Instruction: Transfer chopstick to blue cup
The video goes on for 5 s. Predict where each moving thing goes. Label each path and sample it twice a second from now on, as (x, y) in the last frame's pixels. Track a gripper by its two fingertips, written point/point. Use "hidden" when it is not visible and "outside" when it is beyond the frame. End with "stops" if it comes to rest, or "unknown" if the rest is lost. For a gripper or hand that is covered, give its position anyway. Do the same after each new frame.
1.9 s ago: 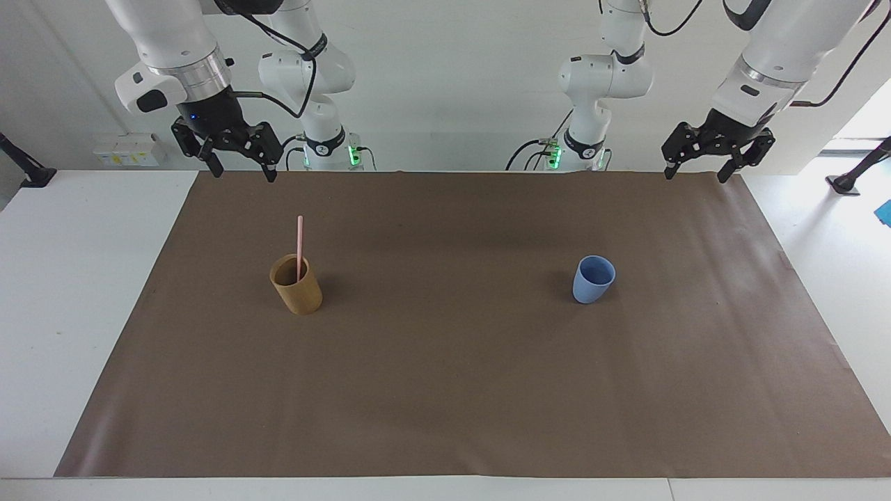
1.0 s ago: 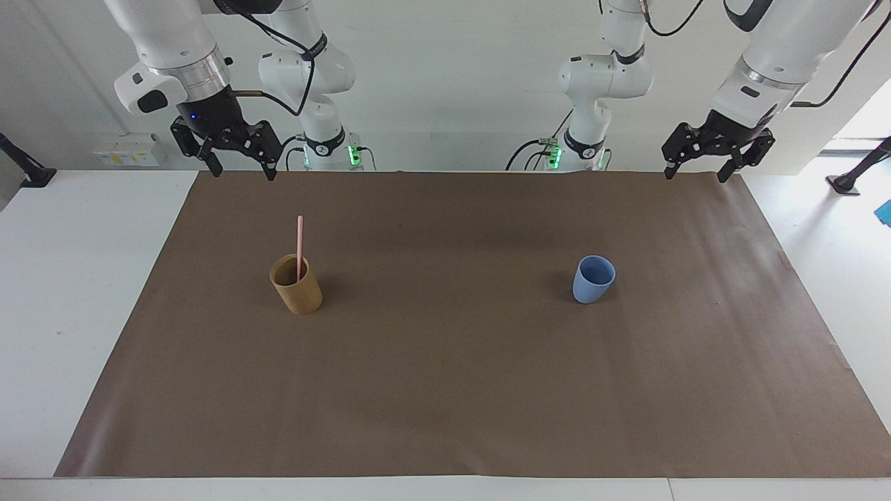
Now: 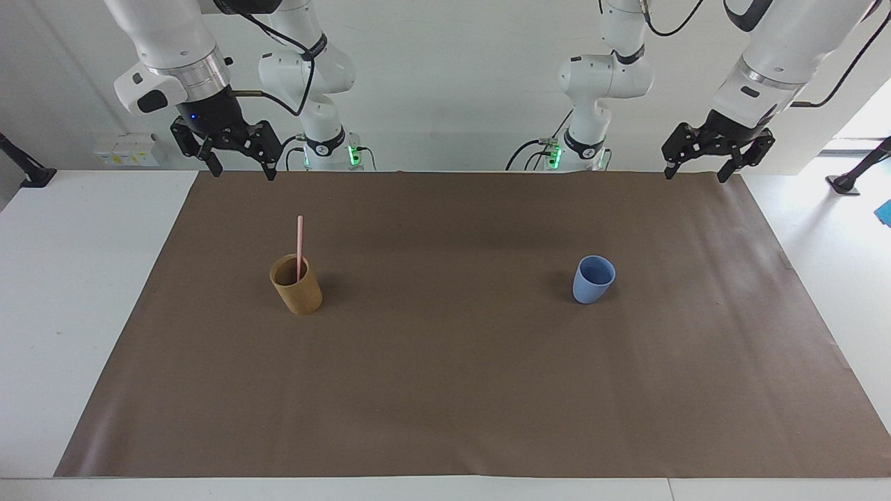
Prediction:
robot's left gripper: (671, 175)/(721, 178) (671, 175)/(721, 178) (671, 175)/(721, 178) (671, 175)/(721, 178) (671, 175)/(721, 178) (668, 175)/(717, 178) (645, 235)/(688, 233) (596, 255)/(634, 253) (593, 268)/(630, 266) (603, 271)/(612, 271) (606, 268)/(608, 268)

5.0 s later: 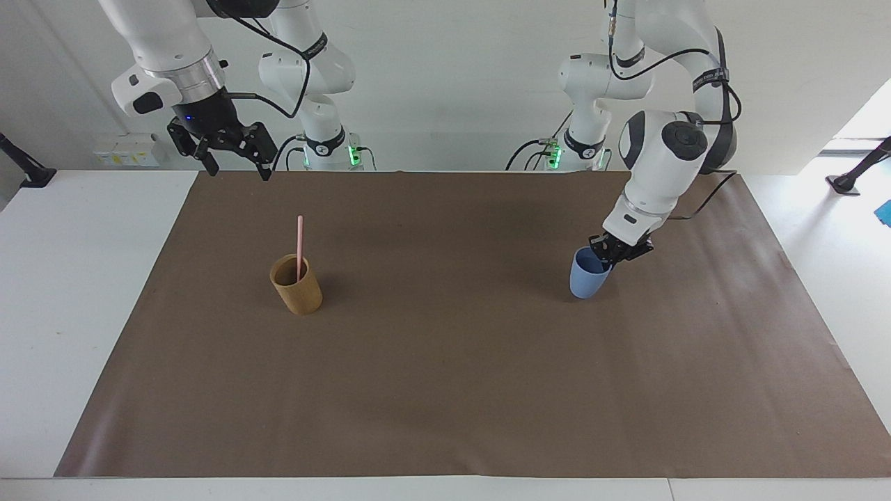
blue cup: (589, 273) (537, 266) (487, 268) (471, 274) (468, 278) (472, 282) stops
pink chopstick: (299, 260) (299, 260) (299, 260) (299, 260) (299, 260) (299, 260) (299, 260) (299, 261) (298, 259) (296, 236) (328, 212)
robot's left gripper: (607, 268)/(609, 268) (554, 261)/(556, 261) (501, 264)/(503, 265) (483, 271)/(485, 271) (484, 273)/(486, 273) (485, 275)/(491, 275) (487, 275)/(524, 274) (582, 242)/(626, 240) (653, 205)/(699, 207) (683, 163)/(731, 167) (678, 164)/(726, 169)
robot's right gripper: (216, 172)/(265, 177) (201, 171)/(249, 178) (197, 171)/(244, 178) (198, 172)/(245, 179) (198, 173)/(245, 179) (210, 181)/(256, 187) (258, 218)/(301, 224) (289, 227)/(315, 231) (299, 228)/(303, 229) (283, 197)/(287, 197) (316, 159)/(319, 160)

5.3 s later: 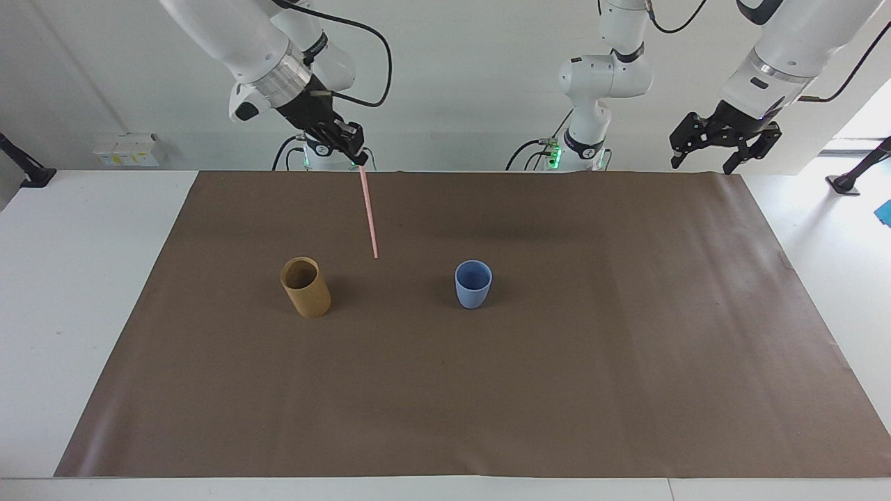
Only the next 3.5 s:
pink chopstick: (369, 209) (448, 219) (471, 235) (470, 257) stops
robot's right gripper: (362, 161)/(365, 162) (450, 176)/(453, 177) (470, 195)/(472, 196) (471, 225)/(474, 226) (459, 231)/(478, 240) (375, 227)/(412, 238) (247, 189)/(295, 191) (222, 155)/(274, 160)

